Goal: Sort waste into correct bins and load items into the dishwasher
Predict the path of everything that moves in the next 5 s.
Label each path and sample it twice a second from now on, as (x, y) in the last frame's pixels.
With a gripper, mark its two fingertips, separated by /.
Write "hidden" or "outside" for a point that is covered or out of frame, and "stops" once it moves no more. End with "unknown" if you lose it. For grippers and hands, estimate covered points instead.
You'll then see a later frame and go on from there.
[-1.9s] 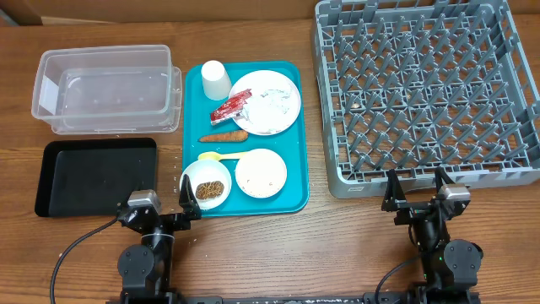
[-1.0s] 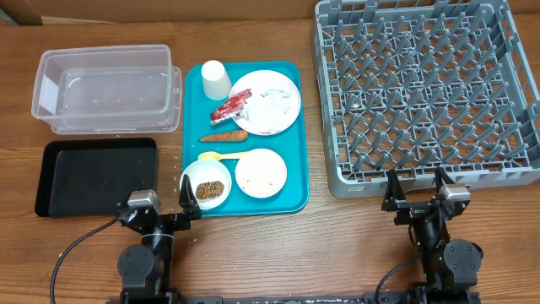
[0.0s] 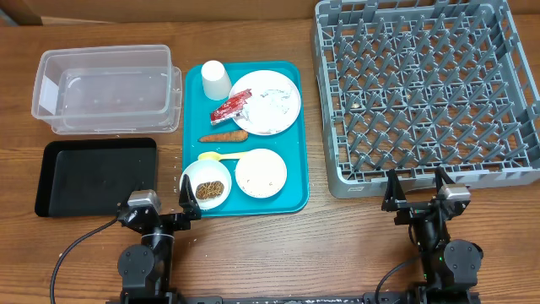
crumpled white napkin: (267, 108) (267, 108) (267, 108) (267, 108) (267, 108) (267, 108) (267, 108) (266, 109) (255, 105) (216, 76) (177, 83)
robot's left gripper: (142, 182)/(185, 177) (136, 172)/(182, 169) (114, 123)/(169, 120) (121, 74)/(175, 73) (164, 65)/(208, 66) (217, 80)/(254, 90) (239, 92)/(271, 108) (249, 102)/(272, 116) (262, 108)/(262, 108) (215, 53)/(215, 53) (77, 73)/(115, 53)
robot's right gripper: (392, 170)/(437, 167) (388, 171)/(434, 162) (405, 157)/(460, 146) (404, 117)/(456, 113) (383, 101)/(427, 103) (382, 103)/(425, 105) stops

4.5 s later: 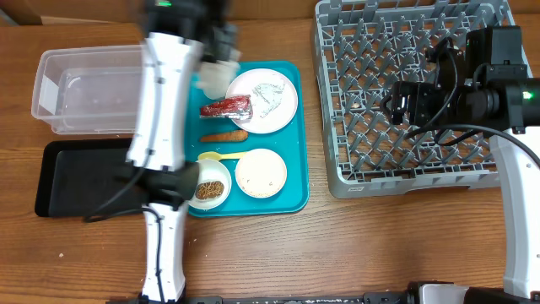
crumpled white napkin: (216, 76) (177, 83) (137, 91) (121, 94) stops
red foil wrapper: (226, 108) (226, 108) (226, 108) (226, 108) (227, 110) (233, 103) (242, 90) (229, 75) (139, 76) (136, 106) (140, 113)
robot's left gripper: (215, 53)/(215, 53) (77, 73)/(115, 53) (144, 50)/(185, 42) (219, 70)/(255, 81) (235, 104)/(261, 118) (246, 106)/(252, 109) (246, 104)/(246, 104) (213, 48)/(213, 48) (115, 52)/(115, 52) (124, 48)/(166, 42) (253, 51)/(286, 71)

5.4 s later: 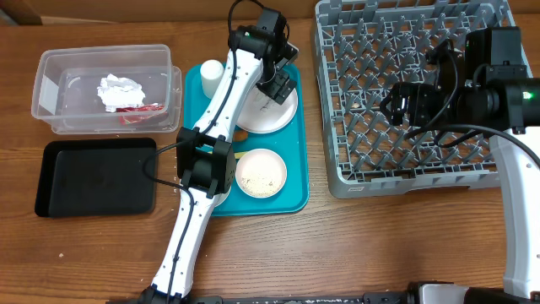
small crumpled tissue: (270, 95) (270, 95) (243, 53) (151, 68) hidden hidden hidden (138, 94) stops
robot's left gripper: (258, 78)/(286, 96) (273, 91)/(273, 91) (244, 48)/(244, 48) (125, 57)/(126, 57) (120, 77)/(154, 67) (181, 51)/(220, 53) (204, 60)/(239, 67) (248, 70)/(280, 84) (264, 86)/(293, 99) (250, 111)/(280, 121) (203, 131)/(229, 138)

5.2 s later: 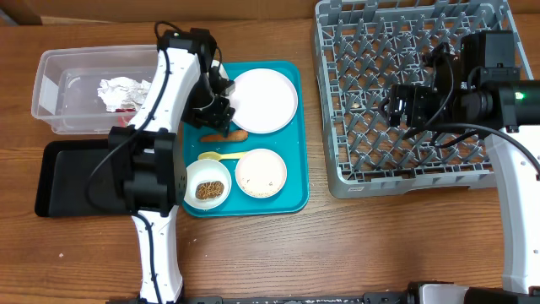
carrot: (224, 136) (224, 134) (223, 135) (222, 141) (200, 128) (172, 110) (143, 95) (95, 166) (107, 193) (111, 203) (111, 199)
robot's left gripper: (204, 128)/(229, 136) (217, 132)/(236, 142) (217, 132)/(236, 143) (228, 134)/(233, 137) (228, 117)/(233, 120) (212, 77)/(219, 80) (140, 82)/(148, 80) (77, 154)/(84, 148) (92, 193)/(94, 186) (95, 187)/(106, 165) (167, 139)/(191, 130)

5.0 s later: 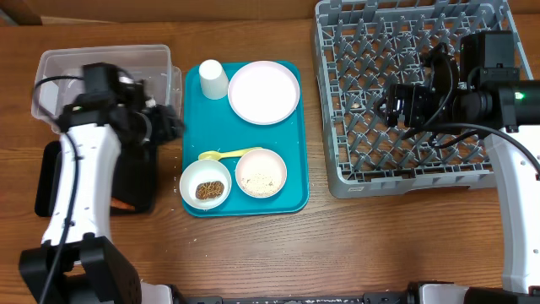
white bowl: (206, 184) (206, 184) (206, 184) (205, 182) (175, 171) (144, 160) (114, 149) (138, 130) (161, 112) (251, 76) (262, 88)
brown food piece: (209, 190) (209, 190) hidden hidden hidden hidden hidden hidden (143, 160) hidden (143, 160)
robot's left gripper: (167, 139)/(191, 130) (217, 173)/(240, 180) (220, 188)/(233, 192) (226, 192)/(226, 192) (217, 159)/(217, 159) (154, 144)/(154, 144) (119, 142)/(119, 142) (118, 138)/(118, 138) (164, 110)/(164, 110) (260, 77)/(261, 77) (266, 89)/(277, 97)

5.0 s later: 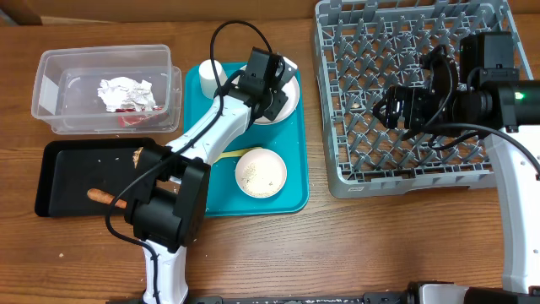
pale pink bowl: (261, 173) (261, 173) (261, 173) (261, 173) (258, 169) (244, 150) (200, 144) (139, 154) (128, 155) (109, 151) (109, 148)
white rice: (260, 178) (260, 178) (260, 178) (260, 178) hidden (236, 144) (198, 150) (135, 160) hidden (112, 181) (115, 182)
robot's left gripper: (266, 89)/(277, 97) (249, 98)/(265, 106) (251, 140)/(271, 149) (267, 176)/(282, 192) (271, 189)/(271, 189) (265, 176)/(266, 177) (197, 136)/(198, 136) (159, 147)/(160, 147) (133, 148)/(133, 148) (108, 148)/(108, 148) (106, 143)/(106, 143)

